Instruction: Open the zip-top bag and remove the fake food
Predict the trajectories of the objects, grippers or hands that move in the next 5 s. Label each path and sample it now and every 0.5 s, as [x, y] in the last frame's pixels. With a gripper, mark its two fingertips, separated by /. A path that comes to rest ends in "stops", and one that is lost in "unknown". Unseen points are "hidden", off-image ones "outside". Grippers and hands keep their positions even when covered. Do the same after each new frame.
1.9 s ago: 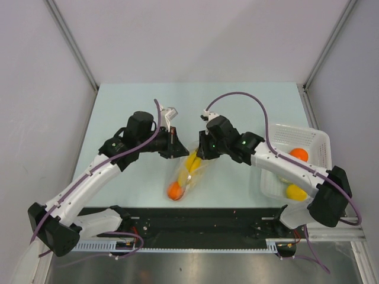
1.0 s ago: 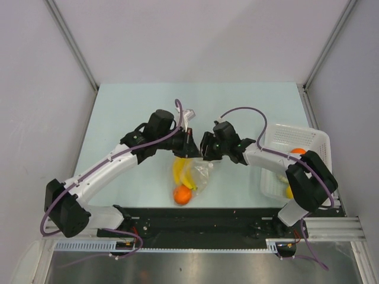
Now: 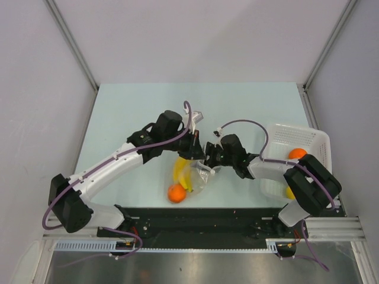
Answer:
clear zip-top bag: [189, 178] [188, 185] [186, 189] [184, 192] [189, 185] [195, 175] [198, 165] [194, 173] [195, 175] stops
yellow banana bunch: [182, 173] [179, 182] [177, 185] [175, 188] [180, 181] [187, 174] [189, 164] [188, 171] [191, 174] stops
round fake orange: [176, 193] [186, 206] [187, 211] [184, 214] [188, 206] [190, 197] [187, 188] [189, 195] [191, 197] stops
robot's left gripper: [206, 157]/[206, 157] [208, 159]/[208, 159] [208, 162]/[208, 162] [202, 165]/[202, 165] [195, 159]/[195, 159] [189, 152]/[190, 152] [171, 154]/[187, 162] [174, 150]/[190, 154] [180, 147]/[194, 146] [177, 144]/[193, 143] [179, 143]/[192, 143]
robot's right gripper: [191, 165]/[198, 168] [179, 178]/[186, 180] [179, 188]/[186, 189] [177, 198]/[184, 196] [182, 189]/[190, 188] [185, 178]/[196, 178] [185, 169]/[195, 171] [183, 175]/[195, 176] [185, 179]/[198, 178] [184, 178]/[201, 175] [188, 168]/[199, 167]

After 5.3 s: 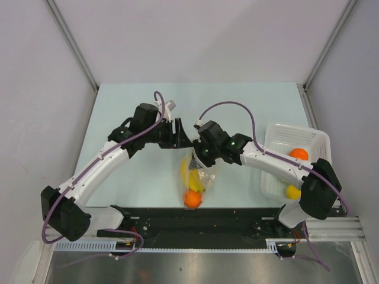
yellow banana bunch: [191, 175] [192, 175] [194, 173] [196, 170] [191, 173] [182, 177] [179, 180] [179, 179] [180, 179] [184, 180] [187, 177]
round fake orange: [192, 199] [191, 199] [190, 199] [190, 199] [193, 199] [197, 201] [197, 202] [196, 201] [198, 201] stops
robot's left gripper: [181, 145]/[192, 145] [185, 144]/[194, 143] [197, 145]/[197, 145] [189, 146]/[189, 146] [196, 145]/[196, 145] [201, 147]/[201, 147] [185, 141]/[191, 142] [168, 153]/[168, 153] [177, 157]/[177, 157] [179, 159]/[179, 159] [169, 155]/[181, 156]
robot's right gripper: [190, 168]/[191, 168] [188, 166]/[188, 166] [192, 166]/[192, 166] [200, 160]/[206, 161] [195, 153]/[203, 155] [182, 154]/[192, 155] [176, 161]/[184, 163] [175, 162]/[182, 163] [174, 163]/[182, 165] [175, 164]/[183, 166] [177, 159]/[184, 162]

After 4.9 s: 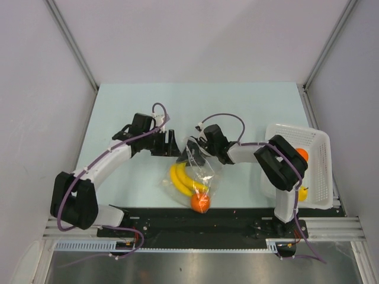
clear zip-top bag: [192, 178] [195, 182] [195, 184] [195, 185] [196, 187] [200, 189] [205, 194] [207, 194] [207, 192] [207, 192] [206, 189]
yellow banana bunch: [185, 179] [191, 173] [192, 175] [193, 176] [194, 175] [204, 168] [208, 152] [238, 130] [275, 162] [276, 169] [274, 172]
round fake orange: [200, 202] [197, 208] [197, 210] [197, 210] [198, 210] [207, 212] [212, 217] [216, 219] [214, 218] [214, 218] [211, 215]
robot's left gripper: [170, 155]/[181, 155] [170, 156]/[180, 157] [173, 141]/[183, 139] [184, 141]/[187, 140] [190, 146]/[191, 146] [189, 147]/[189, 147] [197, 155]/[197, 155] [195, 155]/[195, 155] [195, 151]/[195, 151] [194, 152]/[194, 152] [195, 148]/[195, 148]
robot's right gripper: [177, 161]/[184, 164] [182, 153]/[189, 156] [183, 156]/[192, 157] [184, 156]/[193, 157] [186, 154]/[195, 155] [199, 148]/[208, 149] [199, 128]/[207, 129] [248, 103]/[259, 108] [282, 141]/[292, 150] [281, 147]/[298, 160] [237, 138]/[252, 141]

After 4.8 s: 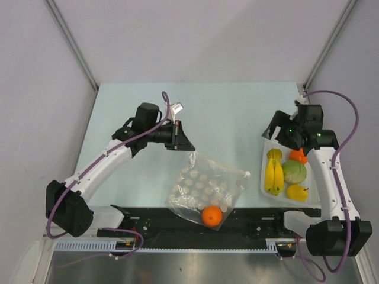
clear zip-top bag: [207, 191] [204, 186] [204, 183] [201, 179] [199, 172] [200, 163] [201, 158] [201, 158] [201, 158] [201, 158] [194, 162]
round fake orange: [212, 216] [208, 213] [205, 211] [201, 207] [200, 198] [200, 186] [199, 180] [199, 179] [200, 178] [201, 178] [199, 180]
robot's left gripper: [195, 149]/[195, 149] [195, 144]/[195, 144] [194, 141]/[194, 141] [177, 140]/[193, 141] [182, 146]/[197, 144] [196, 144]/[196, 144] [198, 141]/[198, 141] [199, 140]/[199, 140] [201, 141]/[201, 141] stops
robot's right gripper: [263, 135]/[281, 142] [215, 156]/[227, 155] [214, 168]/[218, 168] [209, 165]/[209, 165] [205, 161]/[205, 161] [208, 159]/[211, 159] [210, 142]/[222, 142] [203, 146]/[203, 146] [205, 150]/[205, 150] [205, 157]/[205, 157] [199, 172]/[204, 171]

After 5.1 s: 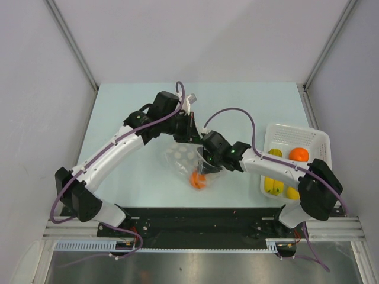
clear zip-top bag: [193, 162] [189, 165] [184, 167] [186, 169] [200, 164] [205, 164] [203, 166] [201, 165] [200, 163] [199, 162] [192, 147]
round fake orange: [198, 180] [191, 180] [189, 182] [191, 183] [196, 170] [198, 156] [200, 143] [248, 144] [295, 150] [290, 151] [287, 151]
robot's left gripper: [202, 142]/[202, 142] [199, 147]/[199, 147] [194, 149]/[194, 149] [191, 151]/[191, 151] [191, 147]/[191, 147] [190, 152]/[190, 152] [189, 154]/[189, 154] [184, 150]/[184, 150] [184, 150]/[184, 150] [184, 149]/[184, 149] [175, 132]/[175, 132]
robot's right gripper: [198, 172]/[203, 171] [188, 175]/[199, 173] [183, 179]/[196, 176] [184, 180]/[193, 178] [190, 170]/[201, 169] [191, 150]/[202, 149] [191, 145]/[204, 142] [250, 117]/[264, 120] [300, 149]/[313, 158] [288, 141]/[305, 152] [268, 136]/[289, 144]

